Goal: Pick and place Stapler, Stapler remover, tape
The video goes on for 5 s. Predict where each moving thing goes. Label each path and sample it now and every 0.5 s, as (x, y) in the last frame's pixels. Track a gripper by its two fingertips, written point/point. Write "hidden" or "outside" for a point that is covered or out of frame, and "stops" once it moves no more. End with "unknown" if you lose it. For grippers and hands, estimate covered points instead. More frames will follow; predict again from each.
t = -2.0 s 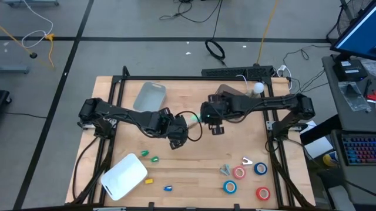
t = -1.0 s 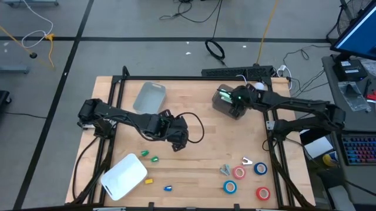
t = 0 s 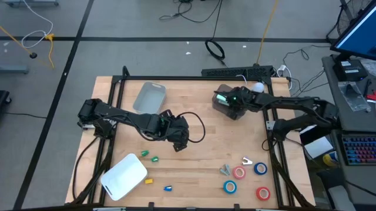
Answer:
robot's left gripper: (179, 123)/(184, 133) (179, 123)/(184, 133) (181, 123)/(186, 134) (181, 123)/(186, 134) (181, 124)/(185, 134) (176, 132)/(179, 143) (160, 144)/(163, 155) (153, 154)/(156, 165) (150, 153)/(153, 163) stops
robot's right gripper: (230, 105)/(232, 101) (232, 105)/(235, 101) (232, 106)/(235, 100) (232, 101)/(234, 96) (235, 99)/(236, 97) (241, 103)/(241, 103) (242, 107)/(242, 106) stops

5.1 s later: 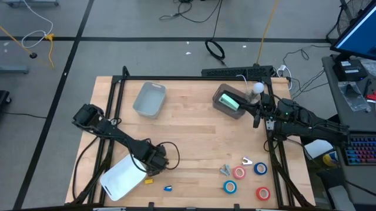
robot's left gripper: (149, 154)/(152, 163) (150, 154)/(153, 163) (151, 156)/(152, 160) (153, 158)/(154, 161) (154, 158)/(155, 162) (159, 160)/(159, 162) (175, 146)/(176, 148) (192, 129)/(193, 130) (196, 124)/(197, 125) stops
robot's right gripper: (242, 106)/(242, 106) (242, 106)/(242, 106) (242, 106)/(242, 106) (242, 106)/(242, 106) (242, 105)/(242, 105) (242, 105)/(242, 105) (235, 116)/(235, 115) (213, 127)/(212, 122) (200, 125)/(198, 117) (195, 124)/(194, 116) (195, 122)/(194, 118)

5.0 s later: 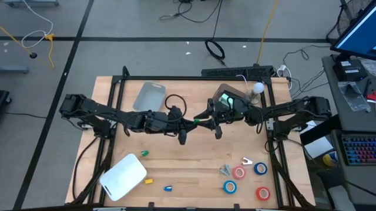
green staple remover: (196, 121) (197, 119) (198, 117) (209, 108) (220, 100) hidden hidden hidden hidden hidden hidden
robot's left gripper: (197, 124)/(198, 125) (197, 124)/(198, 125) (196, 125)/(198, 131) (177, 131)/(182, 139) stops
robot's right gripper: (195, 122)/(194, 118) (195, 121)/(194, 119) (194, 121)/(194, 118) (207, 107)/(207, 105) (224, 104)/(225, 102) (233, 108)/(234, 106) (236, 109)/(237, 107) (237, 111)/(238, 108) stops

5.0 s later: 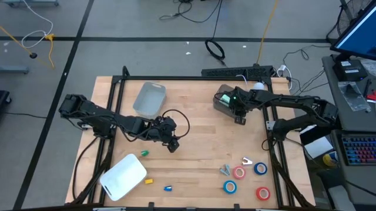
robot's left gripper: (176, 130)/(181, 137) (176, 130)/(181, 137) (160, 137)/(165, 145) (145, 142)/(150, 150) (143, 147)/(148, 155) (142, 147)/(146, 154) (141, 149)/(146, 157) (139, 150)/(143, 157) (141, 150)/(143, 156) (145, 153)/(146, 154) (147, 151)/(149, 154)
robot's right gripper: (235, 113)/(236, 109) (235, 112)/(236, 107) (234, 108)/(236, 104) (237, 107)/(238, 102) stops

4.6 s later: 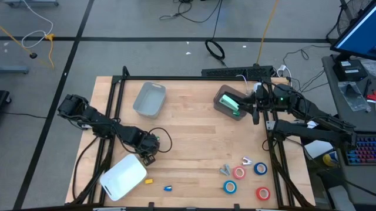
robot's left gripper: (147, 154)/(147, 154) (147, 150)/(150, 153) (141, 135)/(145, 139) (143, 138)/(146, 143) (148, 142)/(152, 145) (156, 145)/(160, 148) (155, 144)/(159, 147) (151, 137)/(154, 141) (153, 135)/(154, 140) (156, 137)/(156, 143) (155, 138)/(155, 144)

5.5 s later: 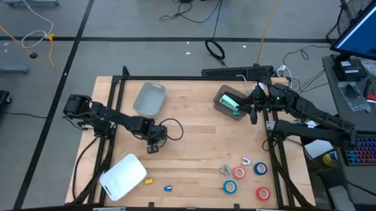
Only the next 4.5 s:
green staple remover: hidden (189, 130) (195, 123) (202, 116) (202, 116) (200, 115) (198, 111) (200, 110) (202, 115) (203, 116)
robot's left gripper: (155, 140)/(156, 142) (174, 139)/(174, 141) (196, 122)/(197, 124) (199, 120)/(200, 122) (200, 120)/(201, 122) (200, 120)/(201, 122) (198, 113)/(198, 115) (200, 109)/(201, 111) (202, 117)/(203, 120) (202, 116)/(203, 118)
robot's right gripper: (236, 107)/(237, 102) (230, 114)/(230, 110) (218, 119)/(217, 115) (206, 117)/(206, 116) (203, 111)/(203, 111) (201, 116)/(201, 116) (213, 125)/(213, 125) (219, 117)/(218, 117) (208, 115)/(208, 108) (203, 118)/(203, 109)

